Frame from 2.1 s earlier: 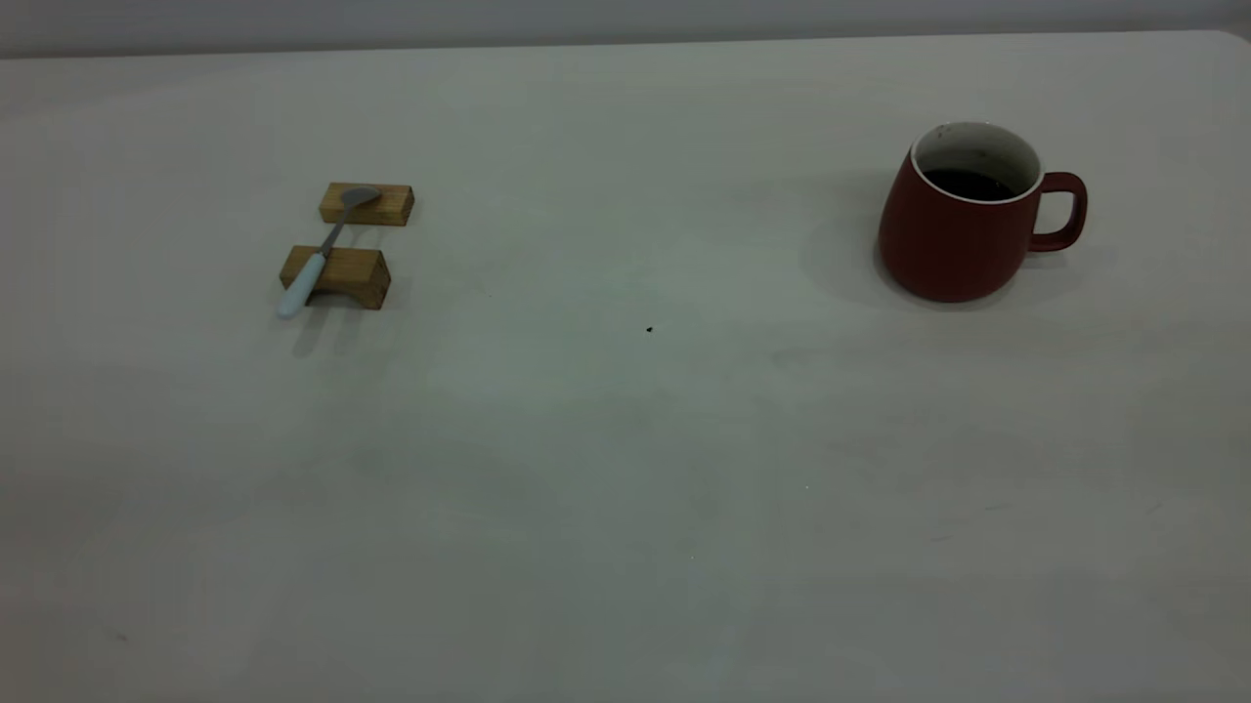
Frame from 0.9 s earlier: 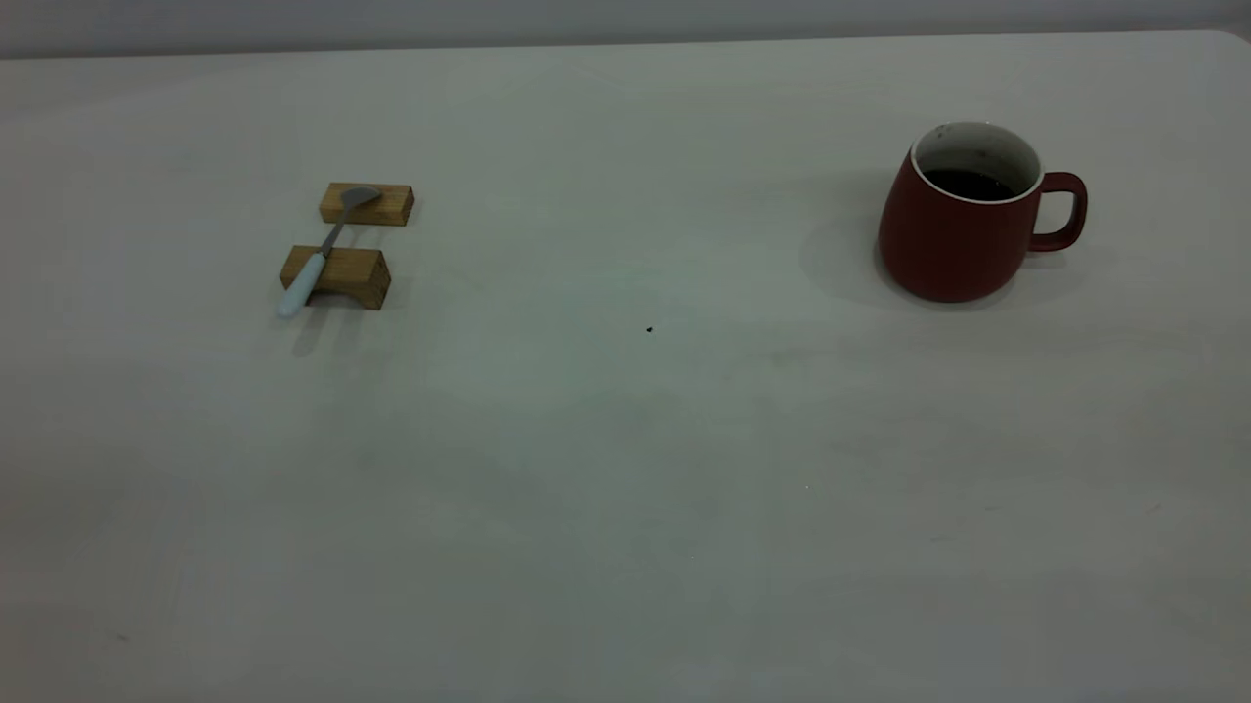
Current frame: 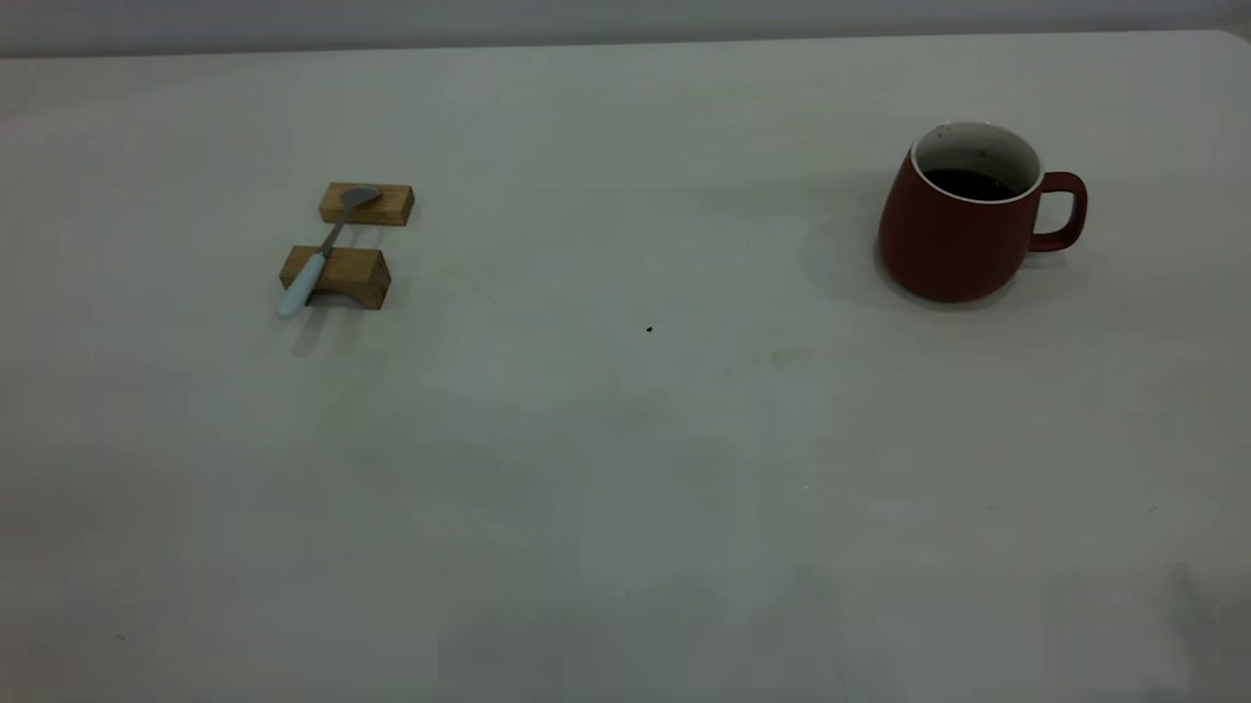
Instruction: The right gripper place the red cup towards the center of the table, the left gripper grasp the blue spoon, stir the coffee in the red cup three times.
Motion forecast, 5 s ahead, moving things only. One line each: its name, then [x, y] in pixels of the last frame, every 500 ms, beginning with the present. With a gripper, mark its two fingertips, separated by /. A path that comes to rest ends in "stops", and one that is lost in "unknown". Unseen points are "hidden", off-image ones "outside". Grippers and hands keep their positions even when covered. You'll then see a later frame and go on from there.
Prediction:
red cup: [970, 213] [970, 213] [970, 213] [970, 213] [916, 215] [784, 222] [651, 228] [631, 230] stops
robot's right gripper: outside [1226, 82]/outside [1105, 174]/[1117, 114] [1083, 212]/[1099, 157] [1038, 235]/[1051, 184] [893, 243]/[897, 190] [720, 248]/[723, 192] [724, 205]/[734, 162] outside outside outside

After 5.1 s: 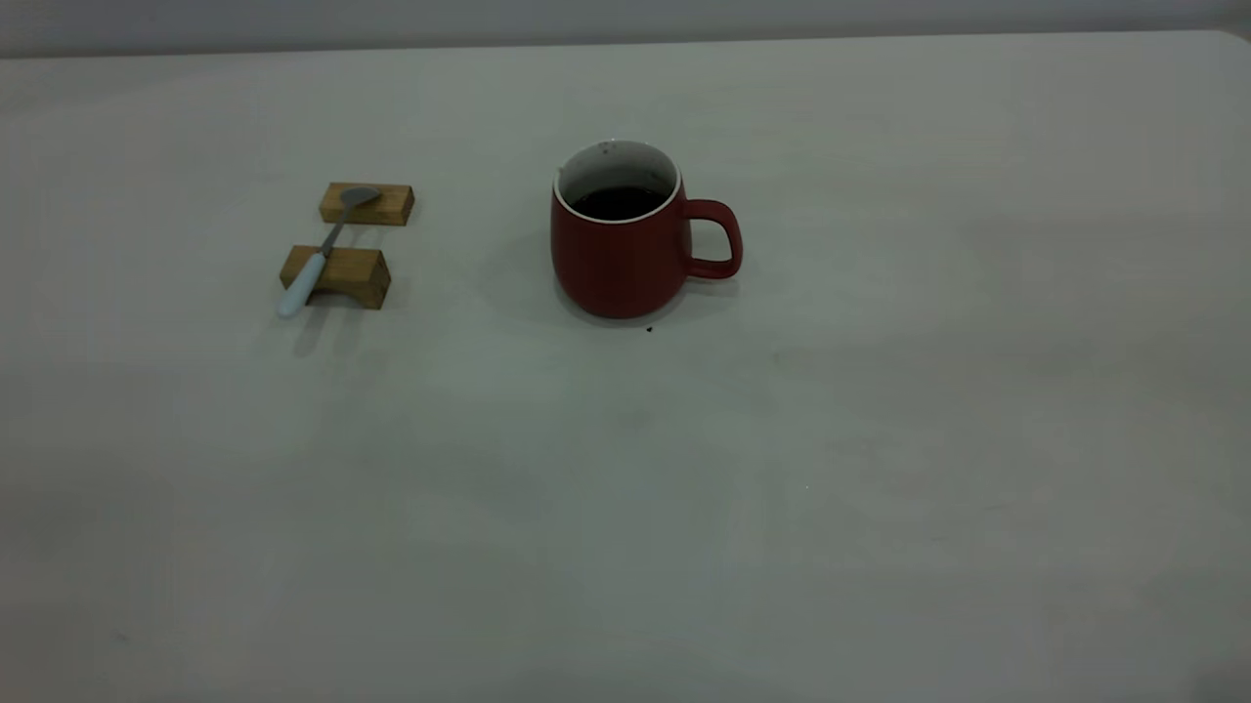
robot's left gripper: outside outside outside outside outside outside [69, 168]/[162, 165] [219, 252]/[296, 253] [250, 302]/[323, 303] [266, 333]/[331, 334] [292, 315]/[311, 315]

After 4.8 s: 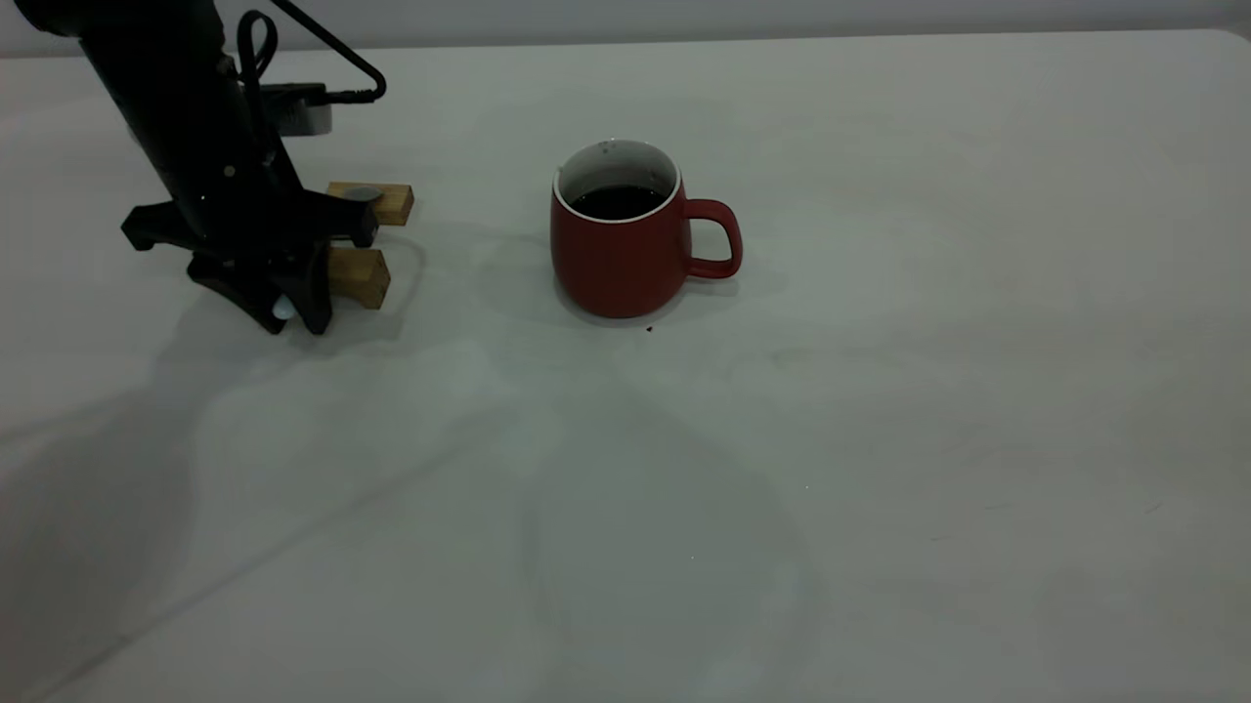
blue-handled spoon: [323, 252] [329, 165] [425, 60] [517, 33] [599, 29] [647, 98] [671, 161] [672, 166] [641, 162] [654, 157] [618, 146]
robot's left gripper: [282, 322]/[324, 323] [296, 250]/[315, 248] [505, 39]/[520, 18] outside outside [735, 19]/[731, 9] [714, 130]/[710, 120] [743, 114]/[737, 106] [700, 130]/[695, 121] [737, 105]/[730, 96] [693, 98]/[688, 89]

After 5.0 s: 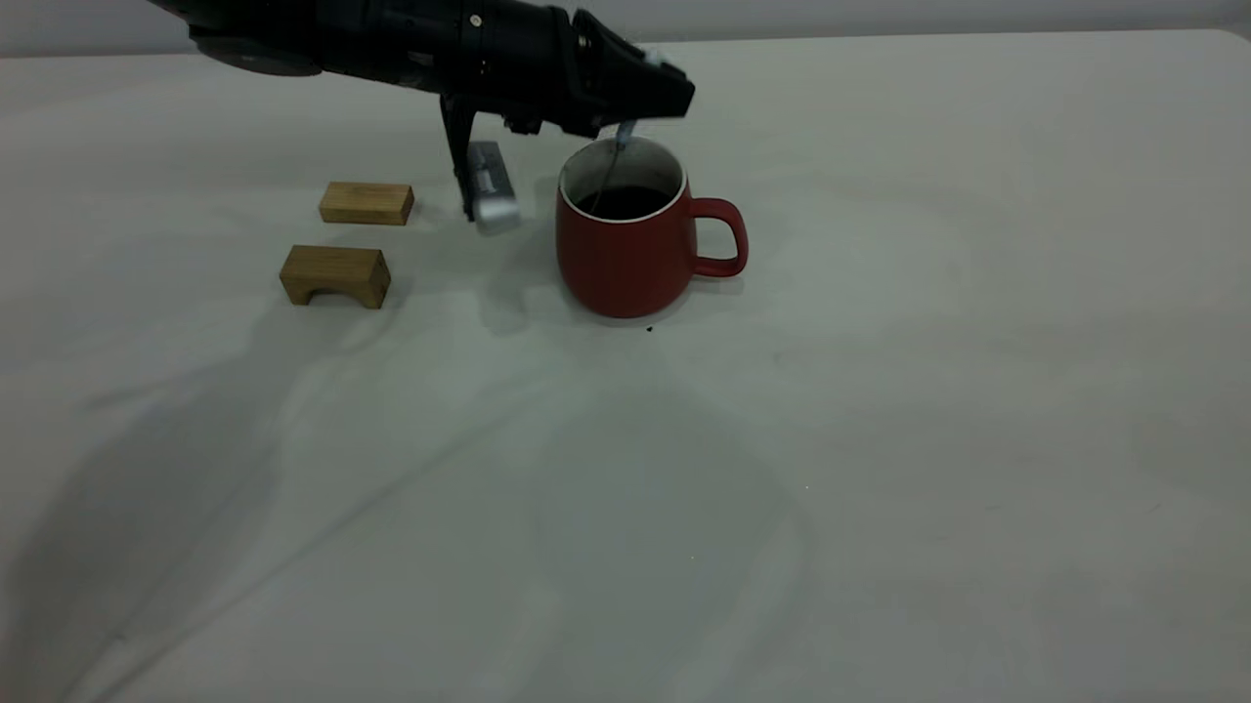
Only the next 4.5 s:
blue-handled spoon: [618, 146] [634, 163] [640, 167] [656, 186] stops
robot's left gripper: [693, 98]/[688, 89] [731, 120]/[728, 109] [712, 119]/[710, 107] [663, 192]/[672, 133] [590, 107]/[635, 32] outside outside outside outside outside

